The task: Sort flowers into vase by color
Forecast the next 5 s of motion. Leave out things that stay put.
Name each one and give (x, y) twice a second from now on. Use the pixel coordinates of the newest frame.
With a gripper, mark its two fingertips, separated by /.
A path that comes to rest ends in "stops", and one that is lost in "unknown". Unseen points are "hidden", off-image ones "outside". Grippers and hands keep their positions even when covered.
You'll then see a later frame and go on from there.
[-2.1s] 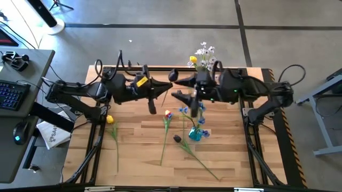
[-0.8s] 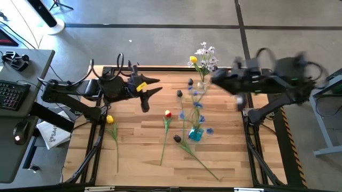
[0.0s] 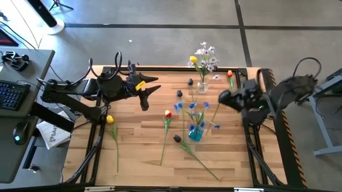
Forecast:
black tulip with bare stem: (216, 113) (205, 118) (202, 124) (199, 126) stops
robot's right gripper: (220, 100)/(220, 100) (209, 107)/(209, 107) (207, 116)/(208, 111) (211, 127)/(211, 116) (229, 122)/(231, 117) (235, 116)/(240, 114) (228, 103)/(233, 102) (230, 94)/(235, 93) (231, 95)/(235, 94) (231, 96)/(231, 96) (231, 101)/(231, 101)

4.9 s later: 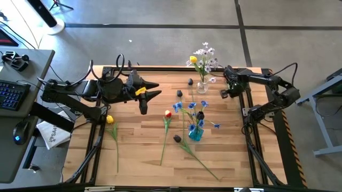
orange tulip: (232, 88) (234, 84) (236, 63) (218, 57) (211, 59) (208, 62) (208, 72) stops
robot's left gripper: (159, 85)/(161, 90) (159, 85)/(161, 90) (159, 85)/(161, 90) (159, 85)/(161, 90) (159, 85)/(161, 90) (159, 85)/(161, 90) (159, 85)/(161, 90) (159, 85)/(161, 90) (165, 108)/(167, 114) (182, 145)/(185, 147) (185, 156)/(186, 156)
robot's right gripper: (232, 99)/(232, 99) (233, 96)/(233, 96) (234, 66)/(234, 66) (214, 63)/(214, 63) (209, 62)/(209, 62) (207, 66)/(207, 65) (206, 73)/(208, 70) (217, 80)/(222, 75) (226, 87)/(230, 84) (225, 94)/(228, 90) (228, 97)/(231, 92)

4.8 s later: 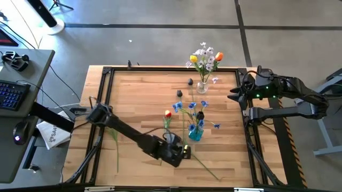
black tulip with green leaves: (195, 156) (195, 156) (195, 156) (188, 153) (181, 149) (174, 146) (169, 140) (182, 147) (195, 142) (199, 134) (199, 132)
red-orange tulip: (166, 134) (166, 134) (166, 134) (166, 134) (166, 134) (166, 134) (161, 133) stops
robot's left gripper: (184, 153)/(186, 153) (185, 152)/(188, 152) (179, 145)/(185, 143) (178, 144)/(181, 143) (180, 136)/(180, 136) (173, 128)/(173, 128) (175, 128)/(175, 128) (194, 155)/(194, 155) (202, 137)/(202, 137) (203, 133)/(203, 133) (202, 126)/(203, 130)
robot's right gripper: (227, 97)/(230, 92) (229, 99)/(231, 94) (231, 100)/(233, 95) (232, 100)/(233, 95) (232, 100)/(233, 95) (234, 100)/(235, 95) (237, 93)/(238, 89) (235, 83)/(236, 80) (233, 82)/(233, 79) stops

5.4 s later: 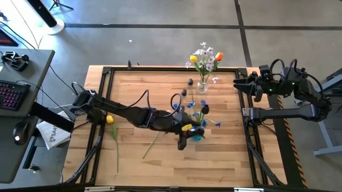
red-orange tulip: (158, 133) (158, 133) (158, 133) (158, 133) (158, 133) (158, 133) (158, 133) (154, 127) (155, 90) (172, 60) (186, 62)
robot's left gripper: (200, 125)/(201, 132) (194, 118)/(196, 127) (186, 122)/(186, 133) (156, 127)/(159, 137) (152, 128)/(157, 136) (160, 118)/(168, 123) (162, 122)/(167, 126) (162, 118)/(162, 119) (159, 79)/(159, 79) (174, 52)/(174, 52) (188, 59)/(188, 59)
robot's right gripper: (233, 85)/(233, 82) (233, 86)/(233, 82) (233, 86)/(233, 82) (232, 88)/(232, 84) (232, 89)/(232, 85) (232, 89)/(232, 86) (232, 89)/(232, 86) (232, 89)/(232, 86) (230, 87)/(230, 85) (222, 81)/(224, 79) (229, 80)/(230, 76)

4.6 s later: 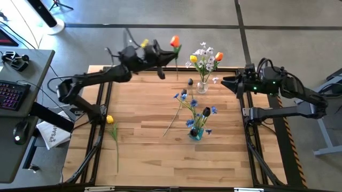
red-orange tulip: (176, 55) (188, 63) (194, 70) (198, 72) (202, 72) (203, 74) (203, 76) (201, 77) stops
robot's left gripper: (178, 53)/(178, 53) (189, 60)/(189, 61) (194, 68)/(194, 68) (201, 66)/(201, 66) (205, 66)/(205, 66) (205, 66)/(205, 66) (207, 75)/(207, 75) (203, 71)/(204, 75) (195, 76)/(196, 82) (177, 94)/(178, 99) (168, 105)/(171, 108)
robot's right gripper: (222, 82)/(223, 79) (231, 79)/(232, 75) (236, 72)/(238, 69) (237, 69)/(240, 67) (237, 69)/(240, 67) (238, 69)/(240, 67) (238, 68)/(240, 66) (238, 68)/(240, 66) (238, 69)/(240, 66) (237, 69)/(240, 67) (236, 72)/(240, 69)

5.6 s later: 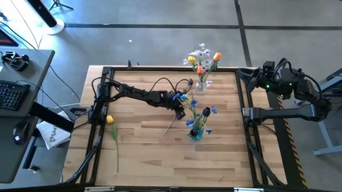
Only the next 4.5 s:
black tulip with bare stem: (177, 112) (177, 112) (177, 112) (176, 111) (176, 111) (176, 111) (173, 108) (170, 104) (165, 97) (169, 94)
robot's left gripper: (181, 105)/(184, 109) (182, 106)/(185, 110) (182, 108)/(183, 109) (184, 101)/(184, 101) (184, 97)/(185, 99) (184, 101)/(185, 106) (179, 109)/(179, 109) (180, 95)/(180, 95) (168, 96)/(168, 96) (173, 88)/(173, 88)

